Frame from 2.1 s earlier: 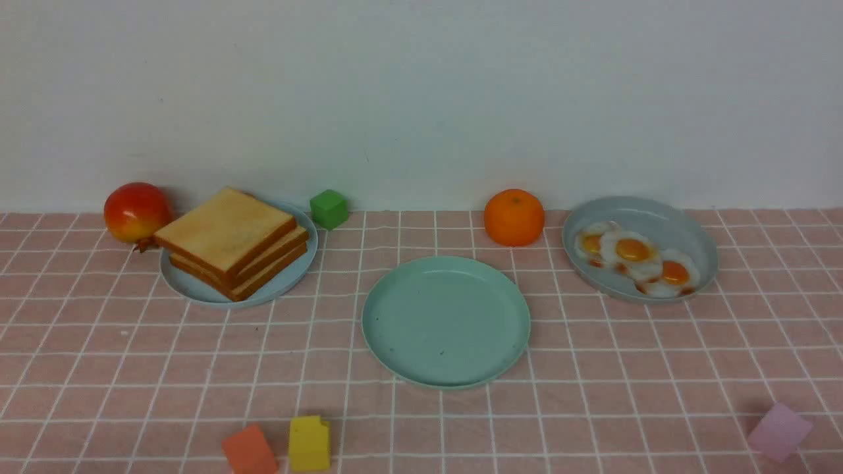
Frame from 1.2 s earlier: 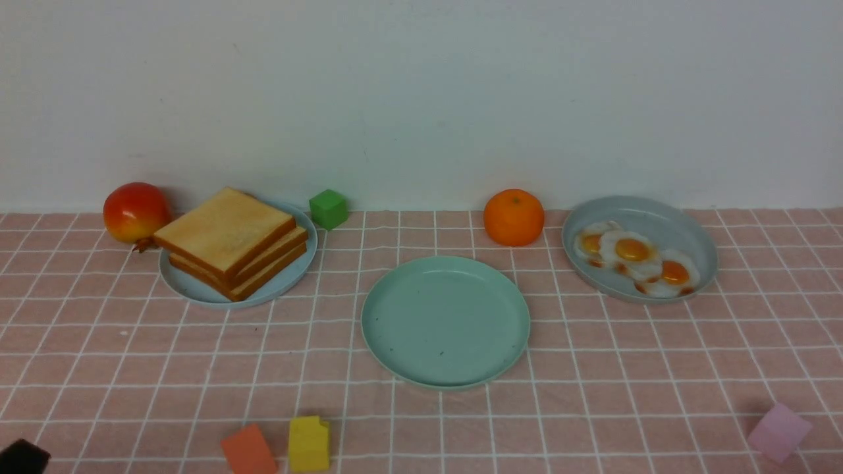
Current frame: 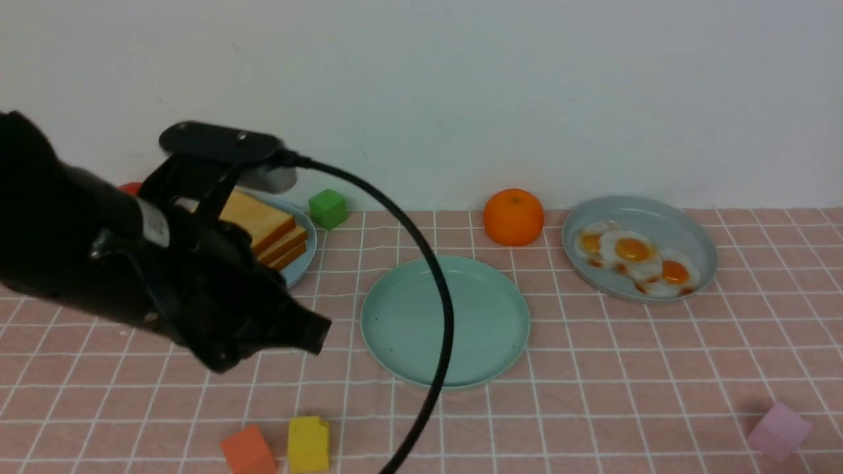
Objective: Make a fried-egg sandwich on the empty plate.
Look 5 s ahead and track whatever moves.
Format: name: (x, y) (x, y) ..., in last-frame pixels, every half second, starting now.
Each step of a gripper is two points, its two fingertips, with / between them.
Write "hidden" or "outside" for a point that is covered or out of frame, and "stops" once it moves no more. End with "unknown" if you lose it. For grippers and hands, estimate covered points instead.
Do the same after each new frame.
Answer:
toast slice: (225, 230) (225, 230) (225, 230) (225, 230) (225, 230) (225, 230) (227, 206) (321, 246) (431, 304) (443, 315) (447, 321)
robot's left gripper: (292, 334)/(292, 334) (221, 303)/(221, 303) (245, 239)/(245, 239) (230, 237)/(258, 242) (245, 224)/(275, 236) (249, 232)/(272, 242) (256, 227)/(257, 227) (388, 217)/(389, 217) (479, 300)/(480, 300) (478, 297)/(503, 317) (462, 191)/(481, 201)

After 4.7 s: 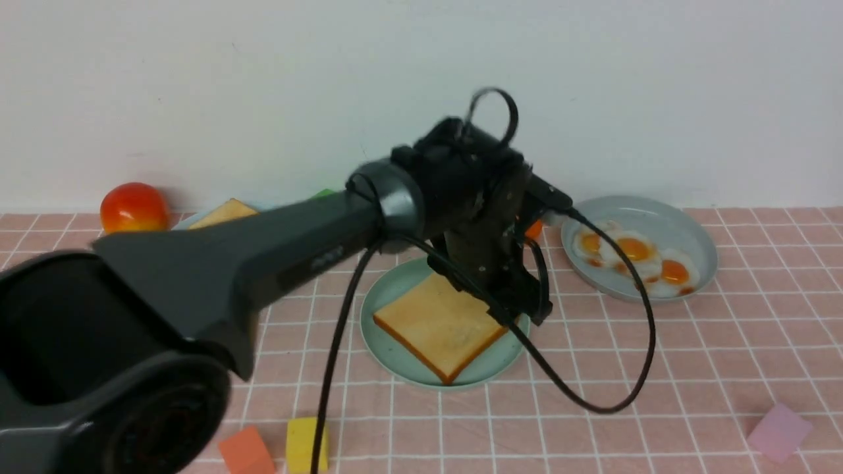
robot's left gripper: (470, 287)/(508, 318) (423, 116)/(423, 116) (158, 370)/(158, 370) (101, 447)/(101, 447) (100, 461)/(100, 461) (100, 461)/(100, 461) (100, 462)/(100, 462) (100, 462)/(100, 462) (77, 462)/(77, 462) (92, 418)/(92, 419) (94, 403)/(94, 404)
robot's right gripper: outside outside (698, 282)/(703, 280) (646, 272)/(683, 244) (621, 283)/(652, 250) (621, 281)/(642, 256) (629, 265)/(637, 255) (662, 214)/(669, 206) (529, 264)/(537, 253) (452, 336)/(456, 323) (452, 323)/(456, 312)

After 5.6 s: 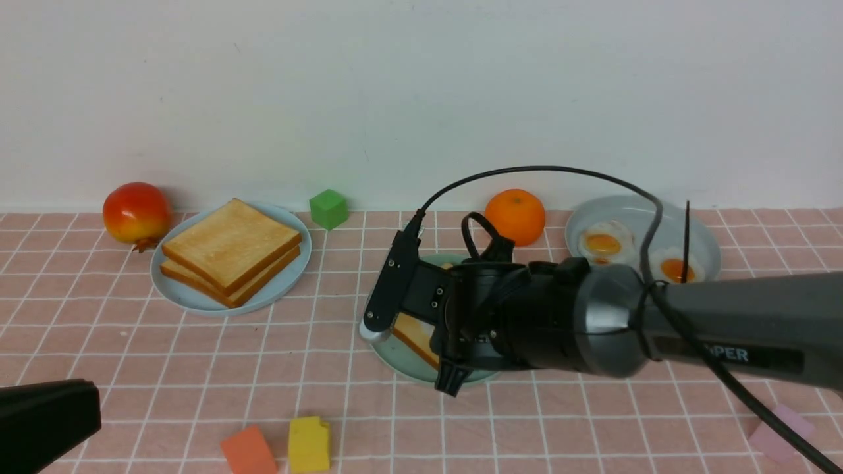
toast slice: (230, 245) (230, 245) (230, 245) (230, 245) (230, 245) (230, 245) (233, 236) (309, 221) (406, 267) (450, 304) (448, 304)
robot's left gripper: (93, 402)/(95, 404) (154, 437)/(157, 438) (246, 290)/(246, 290) (240, 259)/(246, 261) (220, 252)/(254, 272) (221, 271)/(246, 286) (237, 274)/(239, 275) (291, 216)/(292, 216) (460, 329)/(461, 330) (453, 350)/(454, 351) (446, 332)/(472, 356)
robot's right gripper: (455, 333)/(470, 292) (541, 304)/(567, 272) outside outside outside outside outside outside outside outside outside

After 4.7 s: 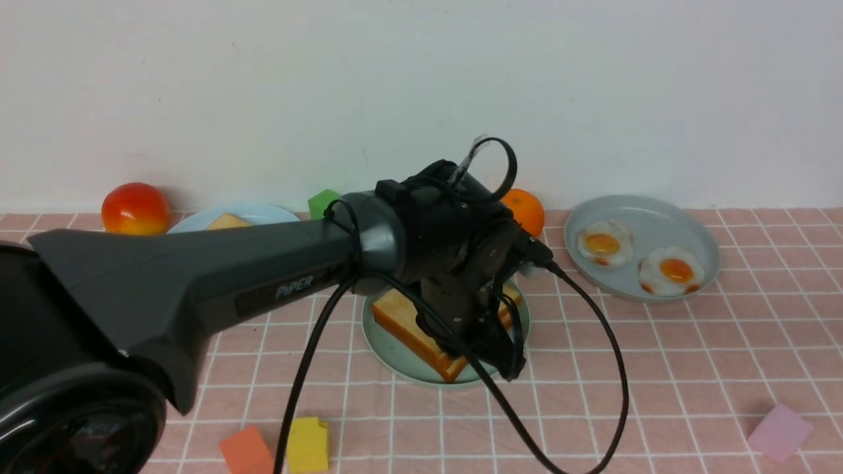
robot's left gripper: (453, 348)/(457, 351) (439, 322)/(472, 350) (479, 223)/(479, 223) (208, 409)/(208, 409) (146, 464)/(146, 464) (147, 466)/(147, 466) (148, 468)/(149, 469) (148, 468)/(149, 470) (148, 469)/(151, 472) (148, 468)/(151, 473) outside

